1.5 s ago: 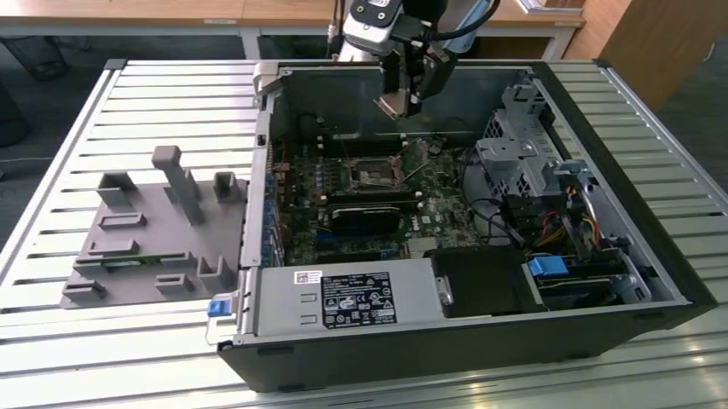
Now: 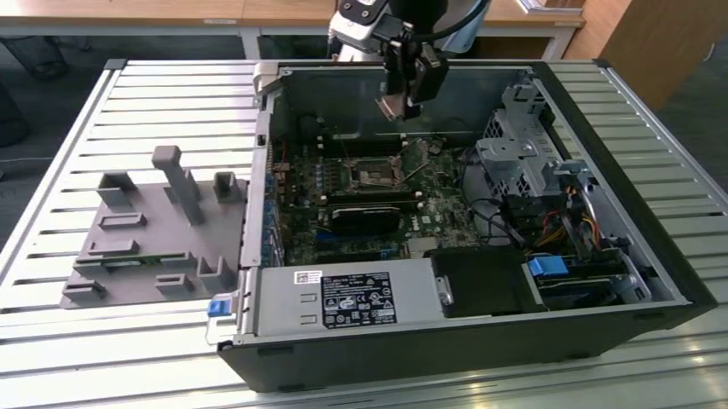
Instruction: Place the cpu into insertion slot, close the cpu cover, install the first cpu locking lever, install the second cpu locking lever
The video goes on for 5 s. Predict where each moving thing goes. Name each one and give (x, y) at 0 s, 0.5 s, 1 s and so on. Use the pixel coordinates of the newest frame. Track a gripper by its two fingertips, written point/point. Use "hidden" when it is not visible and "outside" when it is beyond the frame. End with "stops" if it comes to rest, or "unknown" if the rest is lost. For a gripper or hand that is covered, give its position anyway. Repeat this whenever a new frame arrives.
square silver CPU chip: (395, 106) (393, 107) (392, 109) (392, 110) (391, 113) (389, 116) (385, 119) (383, 122) (381, 124) (380, 128) (379, 131)
gripper: (408, 123)/(394, 102) (405, 125)/(392, 103) (403, 127)/(392, 105) (402, 128)/(393, 106) (401, 130)/(393, 108) (398, 134)/(391, 113) (395, 136)/(388, 114) (391, 138)/(385, 117) (389, 141)/(384, 120) stops

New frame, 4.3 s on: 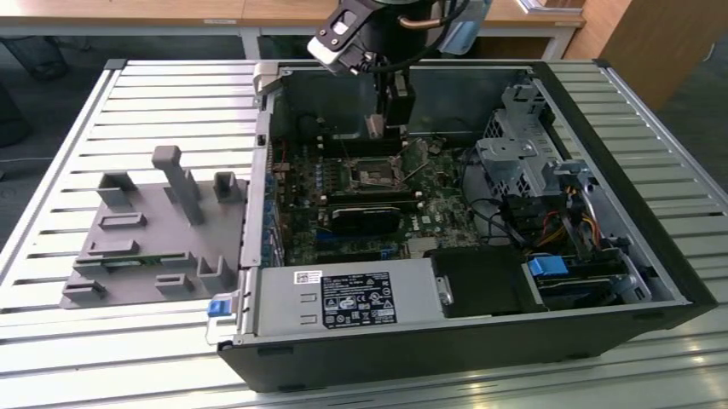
square silver CPU chip: (380, 126) (379, 130) (379, 133) (378, 137) (377, 141) (377, 144) (376, 148) (375, 150) (374, 153) stops
gripper: (389, 143)/(384, 121) (388, 146)/(383, 124) (387, 149)/(382, 128) (387, 153)/(382, 132) (386, 157)/(381, 136) (385, 161)/(381, 140) (384, 164)/(380, 144) (383, 168)/(379, 147) stops

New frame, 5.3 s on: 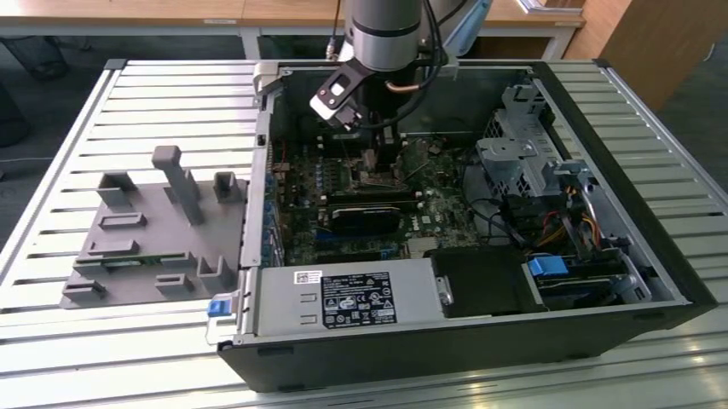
square silver CPU chip: (373, 158) (372, 160) (372, 162) (371, 165) (371, 167) (371, 169) stops

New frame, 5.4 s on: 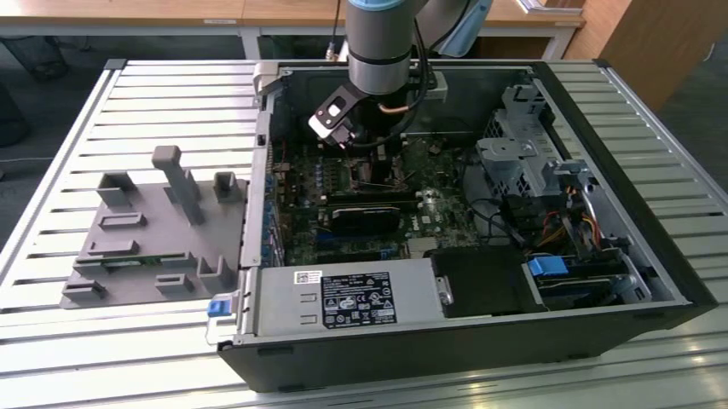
gripper: (376, 187)/(374, 168) (376, 187)/(374, 168) (376, 188)/(373, 166) (376, 188)/(373, 166) (377, 187)/(374, 165) (376, 184)/(374, 167) (376, 179)/(375, 170) (375, 174)/(375, 174) stops

